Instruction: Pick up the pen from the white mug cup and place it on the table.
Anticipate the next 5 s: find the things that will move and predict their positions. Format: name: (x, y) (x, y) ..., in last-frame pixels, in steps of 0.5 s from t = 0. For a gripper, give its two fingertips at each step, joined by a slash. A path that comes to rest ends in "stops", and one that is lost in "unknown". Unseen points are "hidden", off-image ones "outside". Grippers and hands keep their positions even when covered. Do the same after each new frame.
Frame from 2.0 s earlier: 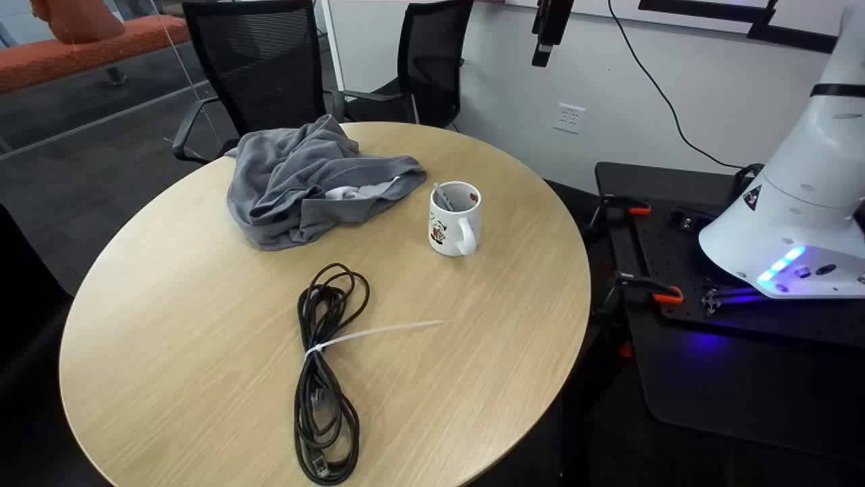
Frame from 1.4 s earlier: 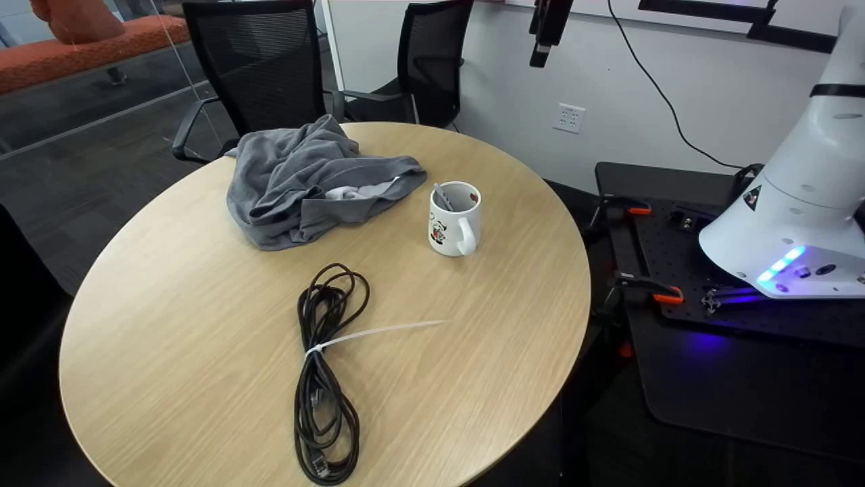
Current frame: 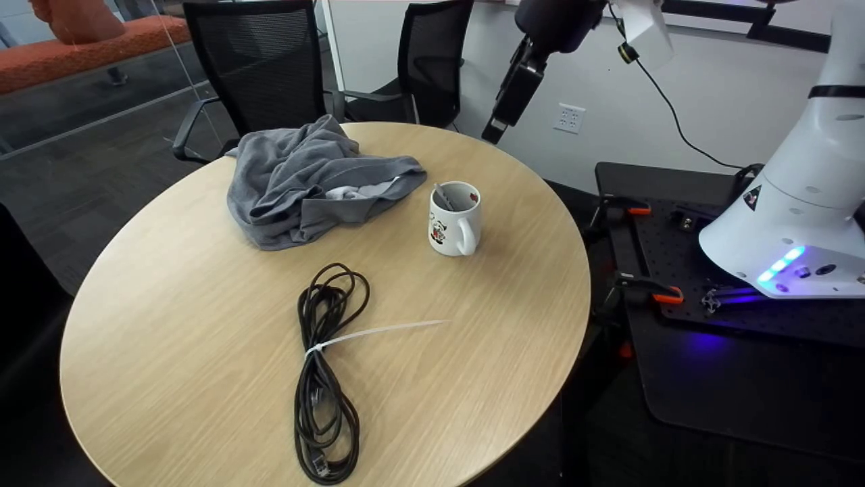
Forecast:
gripper: (500, 102)/(488, 137) (496, 132)/(480, 164) (487, 154)/(470, 184) (483, 155)/(466, 185) (476, 157)/(460, 183) (465, 169)/(453, 185) (458, 181)/(449, 193) (457, 187)/(449, 197) (459, 188)/(451, 197) (457, 196)/(449, 205) (452, 195)/(443, 204)

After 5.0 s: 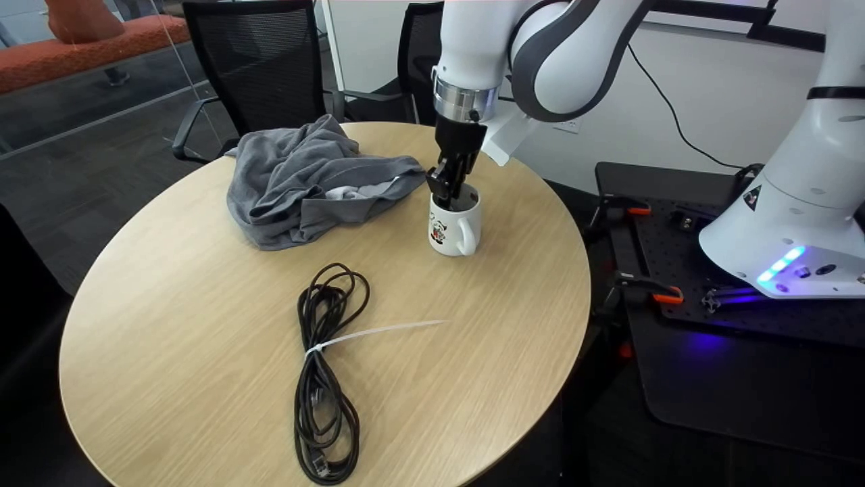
gray pen with green cap: (451, 210) (451, 210) (450, 209) (450, 196) (456, 175) (474, 159) (488, 180) (499, 219) (493, 260) (503, 286) (500, 314)
gripper: (452, 195)/(443, 204) (446, 201)/(443, 205) (442, 196)/(439, 200) (435, 177)/(432, 181) (440, 150)/(437, 155) (453, 136)/(451, 141) (472, 173)/(474, 180) (486, 220)/(490, 227) (479, 260)/(484, 266) (492, 291)/(497, 297) (486, 303)/(501, 321)

